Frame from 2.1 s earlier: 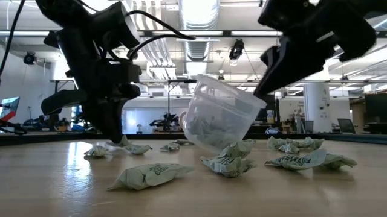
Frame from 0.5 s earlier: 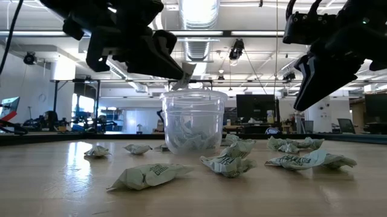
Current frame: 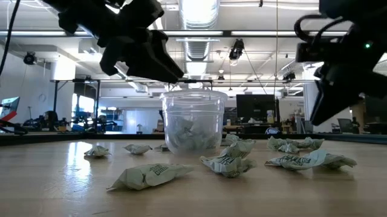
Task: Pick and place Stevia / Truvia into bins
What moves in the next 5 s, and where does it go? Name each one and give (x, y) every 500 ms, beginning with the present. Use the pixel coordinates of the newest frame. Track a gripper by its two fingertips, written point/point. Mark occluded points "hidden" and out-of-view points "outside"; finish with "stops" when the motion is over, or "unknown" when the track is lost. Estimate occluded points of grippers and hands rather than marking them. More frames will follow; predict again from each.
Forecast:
crumpled green sweetener packet: (312, 143) (312, 143) (318, 145) (296, 123) (257, 86) (227, 65) (205, 78) (195, 100) (193, 128) stops
crumpled green sweetener packet: (97, 151) (97, 151) (97, 151) (97, 151) (97, 151) (97, 151) (97, 151) (97, 151) (100, 139) (118, 107) (172, 51)
robot's left gripper: (182, 76)/(177, 81) (172, 67)/(167, 71) (169, 69)/(164, 73) (167, 72)/(162, 76) (158, 82)/(153, 88) (127, 109)/(113, 108) (112, 129)/(92, 128) (109, 146)/(85, 147) (93, 155)/(91, 156) (125, 105)/(125, 105) (172, 62)/(172, 62)
robot's right gripper: (314, 124)/(313, 121) (311, 137)/(312, 134) (317, 148)/(318, 147) (312, 142)/(312, 142) (261, 93)/(261, 93) (221, 55)/(221, 55) (204, 78)/(204, 78) (204, 79)/(203, 79) (221, 77)/(220, 77) (281, 115)/(279, 114) (281, 127)/(279, 125)

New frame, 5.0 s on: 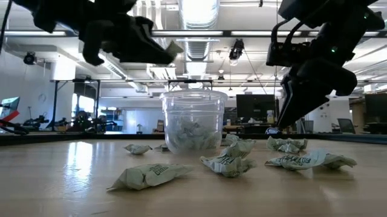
crumpled green sweetener packet: (172, 51) (186, 110) (188, 119) (189, 124) stops
crumpled green sweetener packet: (278, 143) (278, 143) (278, 143) (278, 143) (274, 141) (257, 130) (230, 111) (202, 92) (197, 111) (198, 120) (198, 120)
crumpled green sweetener packet: (138, 149) (138, 149) (138, 149) (138, 149) (138, 149) (138, 149) (138, 149) (138, 149) (138, 149) (138, 148) (142, 129)
robot's left gripper: (172, 62)/(172, 62) (186, 85)/(184, 89) (171, 59)/(166, 63) (150, 47)/(143, 48) (141, 58)/(134, 59) (131, 73)/(122, 76) (129, 88)/(119, 91) (137, 117)/(126, 122) (143, 137)/(130, 144) (136, 147)/(129, 151) (137, 139)/(137, 139)
robot's right gripper: (281, 127)/(279, 125) (279, 128)/(278, 126) (281, 136)/(279, 134) (288, 143)/(287, 141) (288, 144)/(288, 143) (269, 126)/(269, 126) (231, 75)/(231, 75) (206, 82)/(206, 82) (206, 84)/(205, 84) (260, 96)/(258, 97) (299, 122)/(297, 121)

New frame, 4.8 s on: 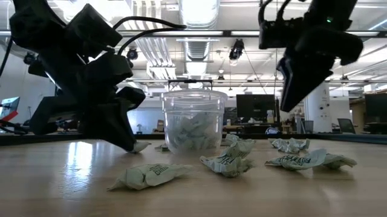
crumpled green sweetener packet: (138, 147) (148, 102) (172, 74) (185, 94) (199, 114) (204, 122) stops
crumpled green sweetener packet: (299, 144) (299, 144) (299, 144) (300, 143) (301, 142) (305, 142) (308, 143) (311, 145) (308, 141) (288, 118) (231, 70)
robot's left gripper: (133, 149)/(133, 149) (147, 102)/(147, 102) (169, 78)/(169, 78) (187, 91)/(186, 93) (172, 77)/(164, 81) (146, 60)/(139, 60) (144, 68)/(136, 71) (144, 68)/(137, 71) (143, 69)/(136, 71) stops
robot's right gripper: (286, 110)/(284, 110) (314, 137)/(313, 136) (306, 137)/(305, 135) (301, 134)/(301, 133) (294, 135)/(295, 132) (300, 146)/(305, 143) (296, 140)/(301, 139) (298, 145)/(301, 144) (310, 149)/(311, 148) (287, 125)/(287, 125) (221, 60)/(221, 60)

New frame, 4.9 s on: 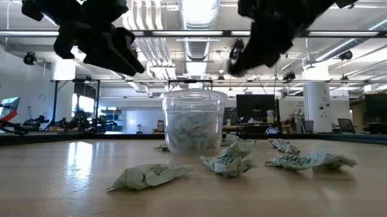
crumpled green sweetener packet: (235, 69) (214, 73) (196, 79) (190, 107) (189, 114) stops
crumpled green sweetener packet: (164, 148) (164, 148) (164, 148) (164, 148) (164, 148) (164, 147) (153, 139) (151, 108) (169, 75) (186, 83) (181, 109)
robot's left gripper: (143, 71)/(136, 73) (143, 78)/(136, 82) (153, 120)/(145, 127) (163, 125)/(154, 131) (170, 143)/(161, 150) (167, 147)/(159, 153) (154, 148)/(154, 149) (149, 109)/(149, 109) (170, 66)/(170, 66) (184, 86)/(184, 86) (182, 86)/(176, 87)
robot's right gripper: (232, 72)/(232, 73) (207, 66)/(207, 66) (199, 74)/(199, 74) (202, 72)/(201, 74) (231, 72)/(229, 75) (259, 88)/(256, 90) (289, 107)/(287, 108) (286, 111)/(284, 112) (283, 119)/(282, 120) (291, 131)/(289, 132) (289, 130)/(287, 131)

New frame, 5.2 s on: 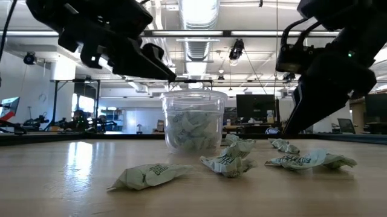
crumpled green sweetener packet: (289, 148) (290, 149) (291, 149) (259, 107) (230, 77) (219, 90) (207, 104) (200, 112) stops
robot's left gripper: (175, 79)/(168, 79) (155, 58)/(147, 57) (150, 54)/(142, 53) (141, 84)/(137, 87) (141, 103)/(140, 109) (147, 114)/(146, 121) (153, 108)/(152, 114) (174, 117)/(173, 121) (178, 131)/(177, 134) (180, 141)/(178, 144) (169, 145)/(169, 146)
robot's right gripper: (287, 136)/(285, 136) (291, 151)/(288, 149) (291, 150)/(290, 149) (265, 117)/(265, 117) (224, 64)/(224, 64) (207, 64)/(207, 65) (221, 81)/(220, 82) (260, 98)/(258, 100) (270, 99)/(266, 101) stops

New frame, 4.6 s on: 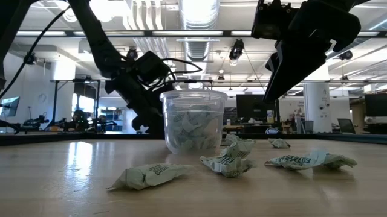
crumpled green sweetener packet: hidden hidden (158, 89) (170, 84) (184, 78) (187, 90) (189, 103) (190, 108) stops
crumpled green sweetener packet: (279, 143) (279, 143) (279, 143) (279, 143) (279, 143) (279, 143) (279, 143) (279, 143) (279, 143) (272, 138) (244, 109)
robot's left gripper: (178, 142)/(176, 145) (164, 144)/(164, 145) (158, 104)/(158, 104) (171, 61)/(170, 60) (185, 79)/(184, 78) (183, 79)/(174, 77) (165, 70)/(157, 67) (160, 67)/(152, 66) (160, 67)/(152, 66) (160, 67)/(152, 66) (158, 72)/(152, 71)
robot's right gripper: (270, 100)/(267, 102) (270, 100)/(267, 102) (272, 109)/(269, 109) (279, 125)/(277, 125) (279, 125)/(278, 125) (286, 127)/(286, 125) (272, 129)/(276, 125) (268, 136)/(275, 135) (273, 148)/(280, 146) (271, 145)/(272, 145) (246, 114)/(246, 114)

